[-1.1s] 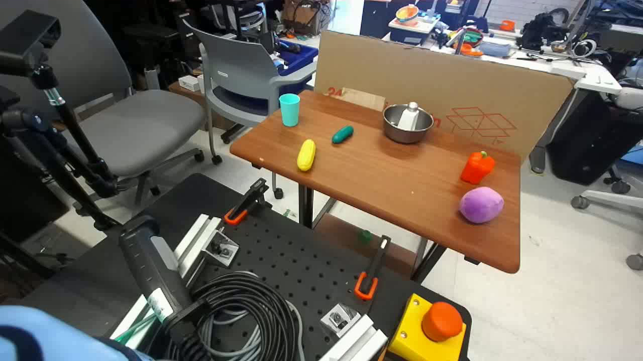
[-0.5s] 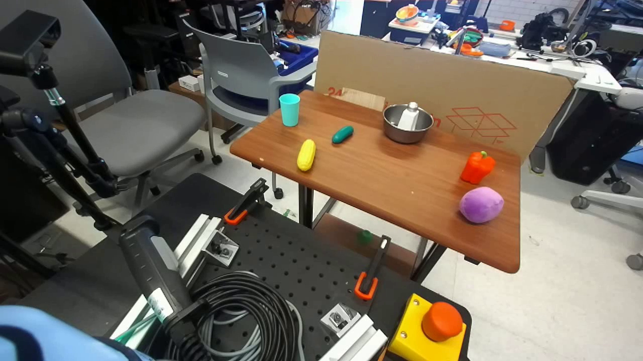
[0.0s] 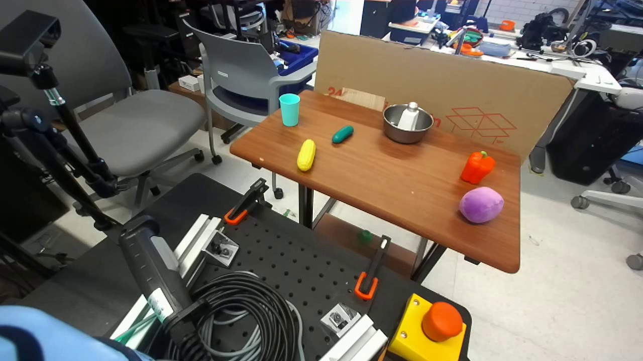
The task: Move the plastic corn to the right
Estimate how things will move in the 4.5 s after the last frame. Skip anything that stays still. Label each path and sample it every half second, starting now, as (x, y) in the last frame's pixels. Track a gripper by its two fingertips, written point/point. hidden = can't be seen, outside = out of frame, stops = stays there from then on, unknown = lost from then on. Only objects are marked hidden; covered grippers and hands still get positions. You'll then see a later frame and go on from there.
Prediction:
yellow plastic corn: (306, 154) (306, 154) (306, 154) (306, 154) (306, 154) (343, 156) (386, 159) (419, 166) (417, 189) (420, 198)
gripper: (403, 21)/(312, 19) (365, 114)/(320, 86) (315, 145)/(285, 117) (311, 163)/(280, 141) (315, 168)/(289, 156) (317, 146)/(304, 141) (376, 139)/(360, 135) (431, 170)/(414, 165) (426, 197)/(409, 193) (434, 188)/(402, 180)

